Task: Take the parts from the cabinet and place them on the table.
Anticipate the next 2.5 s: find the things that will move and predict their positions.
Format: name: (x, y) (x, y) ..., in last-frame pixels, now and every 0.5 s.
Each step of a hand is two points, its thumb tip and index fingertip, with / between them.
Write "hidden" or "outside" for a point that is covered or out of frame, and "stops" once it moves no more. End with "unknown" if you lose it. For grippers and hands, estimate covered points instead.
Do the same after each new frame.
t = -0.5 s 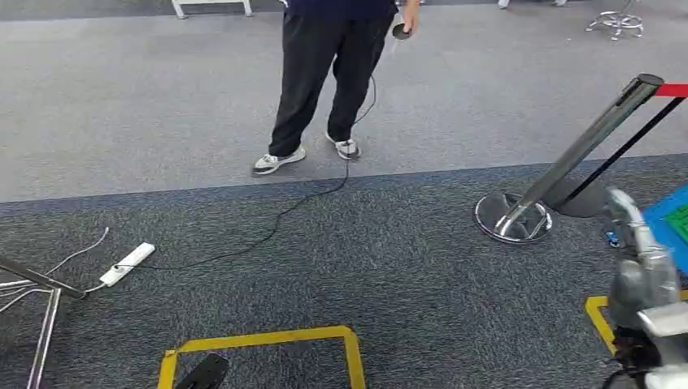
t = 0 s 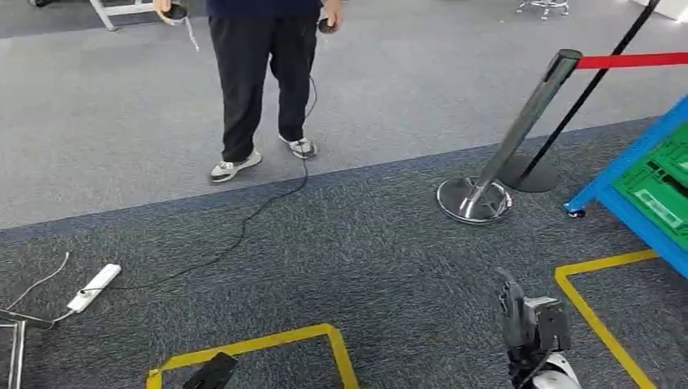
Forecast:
right robot hand: (503, 298)/(498, 270) (514, 330)/(507, 309) (525, 363)/(517, 349) (533, 387)/(524, 380) (530, 387)/(521, 380) (521, 387)/(513, 382)
human hand on the right: (330, 25)/(334, 31) (242, 35)/(247, 42) (155, 46)/(160, 53) (85, 55)/(90, 62) outside outside

